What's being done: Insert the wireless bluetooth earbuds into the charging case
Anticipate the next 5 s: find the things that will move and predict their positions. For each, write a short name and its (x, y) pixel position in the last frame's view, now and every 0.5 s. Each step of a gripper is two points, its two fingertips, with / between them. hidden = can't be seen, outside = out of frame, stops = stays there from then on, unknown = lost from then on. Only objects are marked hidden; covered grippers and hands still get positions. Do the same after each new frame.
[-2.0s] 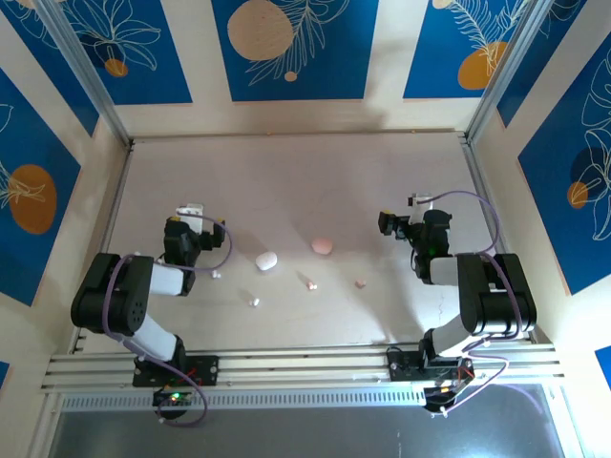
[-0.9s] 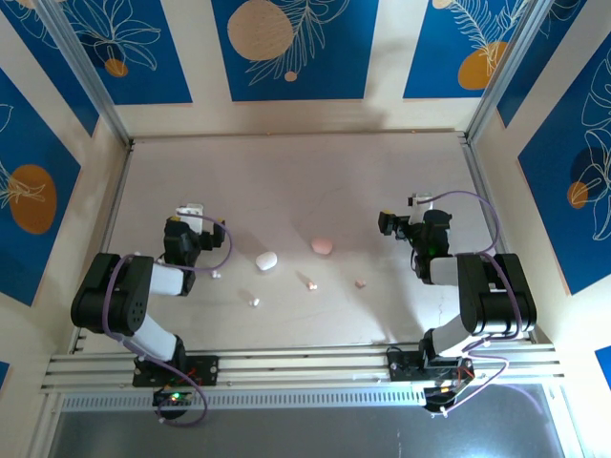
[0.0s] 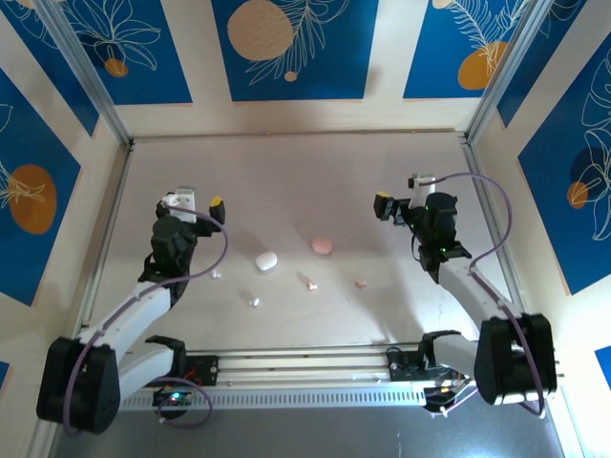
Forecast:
pink charging case: (322, 246) (322, 246) (322, 246) (322, 246) (320, 250) (316, 256) (315, 257) (316, 258) (316, 258) (316, 258) (322, 246)
robot's left gripper: (179, 198)/(215, 199) (207, 206)/(236, 205) (210, 230)/(235, 223) (209, 226)/(235, 216) (210, 229)/(235, 217) (211, 230)/(237, 218) (212, 228)/(238, 218) (212, 228)/(238, 218) (212, 228)/(238, 218) (213, 228)/(239, 219) (251, 229)/(270, 224)
robot's right gripper: (382, 194)/(415, 192) (380, 185)/(412, 188) (363, 191)/(385, 202) (313, 217)/(338, 221) (303, 238)/(324, 238) (302, 252)/(322, 250) (304, 257)/(327, 250) (307, 260)/(323, 253) (308, 258)/(321, 252) (309, 258)/(320, 253) (316, 244)/(327, 242)

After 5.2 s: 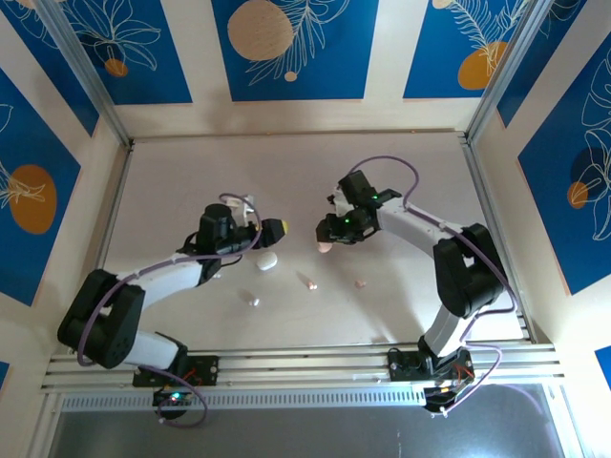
pink charging case: (325, 242) (322, 238) (319, 234) (317, 231) (319, 230) (320, 230) (319, 233) (316, 238) (314, 245) (315, 250) (317, 252)
robot's left gripper: (271, 228)/(286, 226) (302, 239)/(311, 237) (303, 237)/(312, 234) (302, 233)/(310, 231) (297, 233)/(305, 231) (291, 231)/(296, 230) (307, 233)/(307, 233) (313, 238)/(313, 238) (314, 244)/(314, 244) (315, 248)/(316, 248) (316, 249)/(317, 249)
robot's right gripper: (319, 239)/(330, 240) (320, 225)/(327, 229) (318, 224)/(324, 228) (314, 227)/(320, 231) (316, 223)/(322, 228) (322, 224)/(327, 229) (319, 229)/(325, 233) (316, 230)/(322, 234) (313, 236)/(319, 242) (312, 239)/(321, 249) (313, 240)/(329, 253)

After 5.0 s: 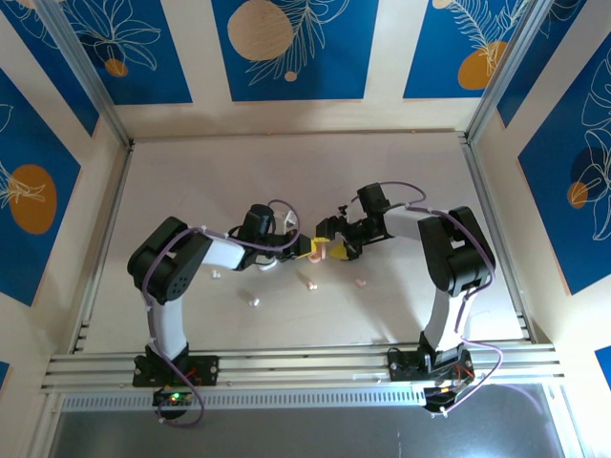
robot's left gripper: (316, 250)/(317, 249) (310, 242)/(314, 240) (252, 219)/(272, 218) (248, 222)/(269, 220) (248, 222)/(270, 220) (249, 222)/(271, 221) (249, 222)/(271, 221) (249, 222)/(271, 221) (251, 223)/(272, 222) (268, 226)/(290, 234) (278, 253)/(299, 268)
robot's right gripper: (313, 240)/(329, 253) (318, 238)/(339, 248) (316, 259)/(344, 257) (319, 261)/(348, 253) (325, 258)/(354, 250) (330, 257)/(358, 248) (333, 254)/(362, 245) (335, 251)/(364, 243) (335, 248)/(363, 241) (334, 242)/(366, 236) (335, 273)/(365, 264)

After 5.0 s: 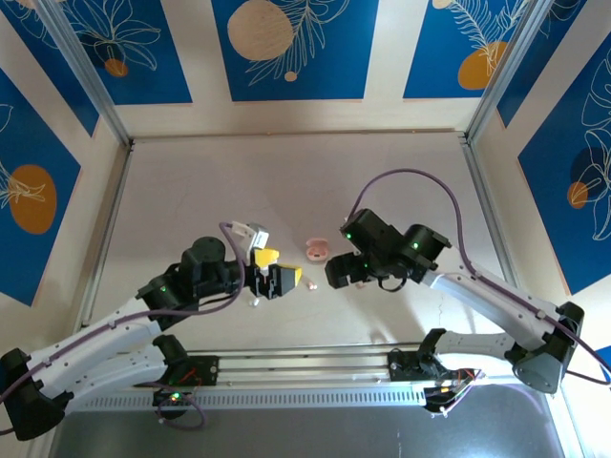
robot's left gripper: (278, 253)/(299, 269) (278, 242)/(304, 259) (260, 239)/(287, 254) (234, 233)/(261, 237) stops
robot's right gripper: (335, 274)/(366, 264) (344, 287)/(370, 280) (353, 290)/(372, 283) (355, 287)/(366, 280) (354, 286)/(361, 279) (356, 281)/(363, 275) stops

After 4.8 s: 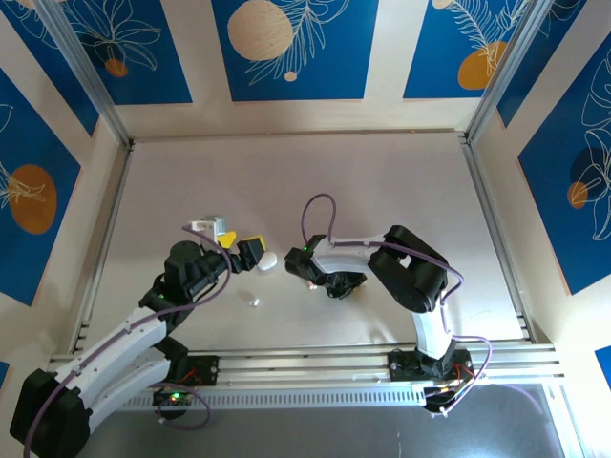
pink earbud: hidden hidden hidden (346, 265) (336, 258) (326, 252) (320, 249) stops
robot's left gripper: (235, 233)/(260, 236) (236, 233)/(261, 237) (257, 237)/(278, 248) (295, 251)/(314, 270) (291, 248)/(311, 268) (256, 235)/(278, 241) (254, 232)/(274, 238) (258, 234)/(278, 243) stops
robot's right gripper: (358, 282)/(362, 279) (359, 276)/(362, 273) (352, 257)/(356, 256) (345, 265)/(348, 265) (341, 267)/(345, 268) (329, 253)/(332, 254) (322, 248)/(325, 248) (319, 246)/(322, 246) (320, 248)/(324, 247) stops

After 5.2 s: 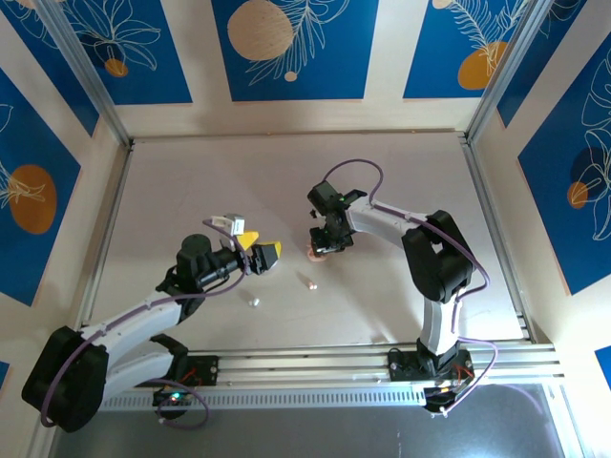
robot's left gripper: (259, 234)/(279, 244) (261, 236)/(281, 247) (274, 244)/(293, 267) (298, 260)/(316, 289) (297, 258)/(316, 286) (277, 241)/(297, 254) (259, 234)/(279, 240) (240, 233)/(262, 236) (221, 237)/(239, 230) (210, 239)/(225, 228) (210, 239)/(224, 228)
robot's right gripper: (319, 252)/(327, 251) (319, 249)/(332, 247) (330, 266)/(359, 264) (349, 280)/(376, 279) (346, 279)/(375, 281) (342, 277)/(371, 278) (333, 278)/(362, 276) (318, 279)/(334, 274) (305, 281)/(314, 277) stops

